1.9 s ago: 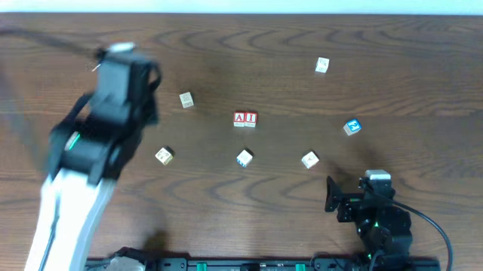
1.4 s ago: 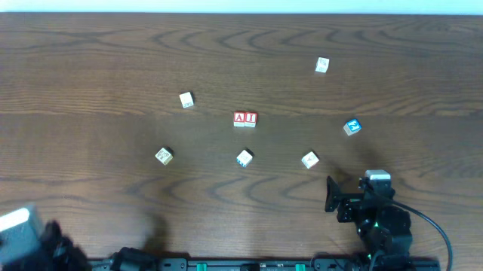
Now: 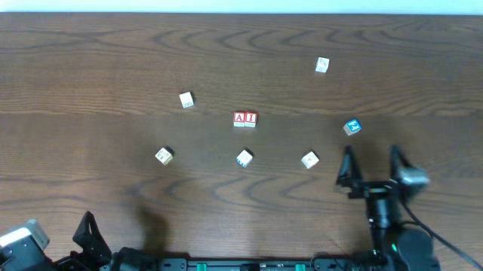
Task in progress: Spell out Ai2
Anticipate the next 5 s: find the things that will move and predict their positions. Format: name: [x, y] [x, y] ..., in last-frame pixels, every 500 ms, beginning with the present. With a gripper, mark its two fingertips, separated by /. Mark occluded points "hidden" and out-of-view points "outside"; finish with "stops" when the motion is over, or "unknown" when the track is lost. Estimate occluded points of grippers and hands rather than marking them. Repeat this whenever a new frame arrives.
blue number 2 block: [352, 126] [352, 126] [352, 126] [352, 126] [352, 126] [352, 126] [352, 126] [352, 126] [352, 126] [351, 126] [343, 113]
robot's right gripper: [356, 144]/[399, 143] [365, 143]/[404, 150] [378, 136]/[416, 146] [344, 98]/[381, 108] [331, 78]/[359, 101] [335, 110]/[353, 140] [348, 108]/[366, 136] [349, 112]/[364, 133] [349, 117]/[359, 132] [350, 119]/[357, 130] [350, 119]/[356, 128]

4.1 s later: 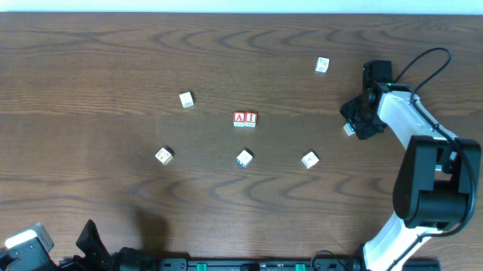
blue number 2 block: [352, 126] [351, 126] [340, 109] [326, 87] hidden [263, 97] [263, 107] [261, 113] [261, 115] stops
robot's right gripper: [349, 118]/[358, 131] [350, 120]/[357, 129] [350, 117]/[355, 124] [326, 82]/[333, 88] [278, 65]/[287, 67] [261, 91]/[269, 92] [259, 105]/[267, 106] [256, 111]/[265, 112] [256, 111]/[265, 112] [254, 111]/[267, 112] [281, 104]/[281, 104]

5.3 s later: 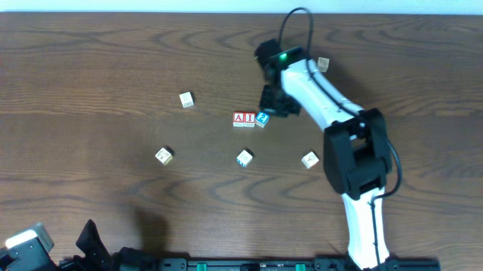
robot's right gripper: [274, 117]/[274, 117] [267, 119]/[267, 119] [270, 97]/[270, 97] [257, 98]/[257, 98] [251, 109]/[251, 109] [254, 105]/[254, 105] [257, 109]/[257, 109] [255, 110]/[255, 110] [255, 109]/[255, 109] [289, 77]/[301, 79] [285, 62]/[321, 68]

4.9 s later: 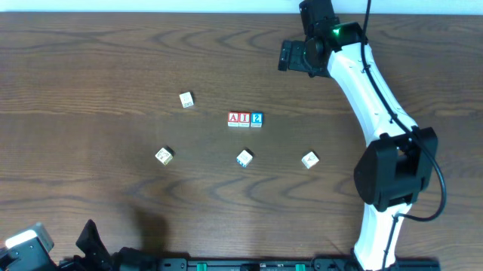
robot's left gripper: [40, 242]/[90, 221] [40, 242]/[90, 221] [40, 242]/[90, 221] [40, 242]/[90, 221] [40, 242]/[90, 221] [40, 242]/[90, 221] [40, 242]/[90, 221] [40, 242]/[90, 221] [57, 218]/[98, 193] [107, 188]/[137, 169] [108, 187]/[137, 169]
robot's right gripper: [285, 62]/[321, 68] [276, 44]/[319, 48] [364, 51]/[427, 55] [388, 136]/[436, 151] [368, 167]/[409, 180] [352, 175]/[391, 184] [345, 180]/[383, 187] stops

